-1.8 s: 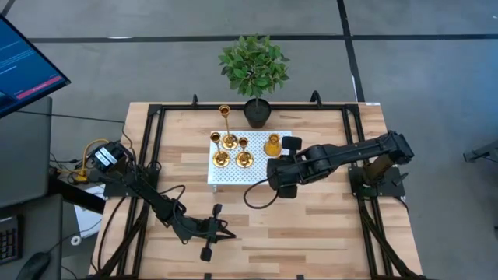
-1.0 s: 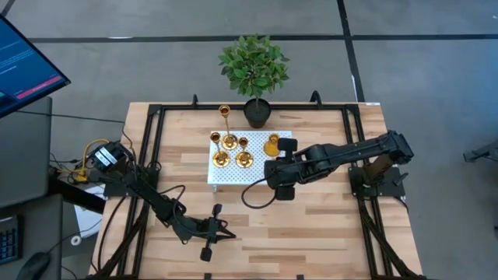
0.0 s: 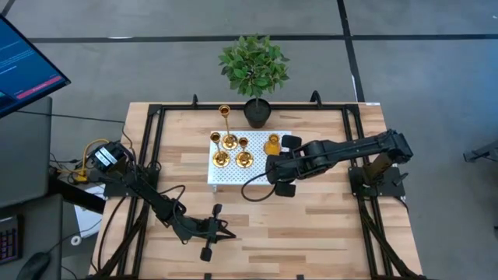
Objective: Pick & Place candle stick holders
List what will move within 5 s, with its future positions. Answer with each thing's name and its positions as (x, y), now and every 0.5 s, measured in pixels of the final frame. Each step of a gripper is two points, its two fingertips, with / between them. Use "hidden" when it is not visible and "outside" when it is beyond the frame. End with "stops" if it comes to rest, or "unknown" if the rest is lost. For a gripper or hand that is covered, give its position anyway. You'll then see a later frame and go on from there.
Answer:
robot's left gripper: (235, 237)/(235, 238) (235, 237)/(235, 238) (235, 237)/(235, 238) (235, 237)/(235, 238) (235, 237)/(235, 238) (235, 237)/(235, 238) (234, 236)/(234, 237) (234, 236)/(234, 237) (233, 240)/(233, 240) (216, 240)/(216, 241) (218, 213)/(218, 214)
robot's right gripper: (277, 167)/(277, 163) (276, 167)/(277, 162) (278, 168)/(279, 159) (284, 152)/(284, 149) (283, 138)/(283, 138) (284, 139)/(284, 139) (274, 137)/(274, 137) (274, 138)/(274, 138) (282, 134)/(282, 134) (294, 150)/(294, 150) (306, 164)/(306, 164)

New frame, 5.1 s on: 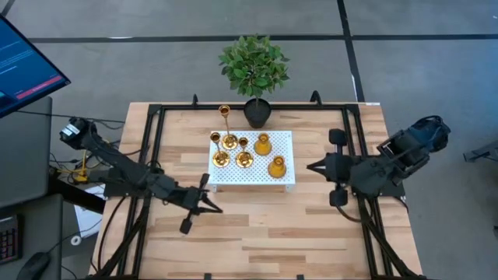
robot's left gripper: (221, 212)/(221, 212) (224, 208)/(224, 209) (224, 208)/(224, 208) (224, 208)/(224, 208) (224, 208)/(224, 208) (224, 208)/(224, 208) (227, 190)/(226, 191) (225, 171)/(225, 171) (204, 173)/(204, 173) (203, 179)/(202, 180) (203, 181)/(203, 181)
robot's right gripper: (307, 167)/(307, 167) (308, 173)/(308, 173) (315, 152)/(315, 152) (315, 151)/(315, 151) (327, 150)/(327, 150) (321, 158)/(321, 158) (318, 161)/(318, 161) stops

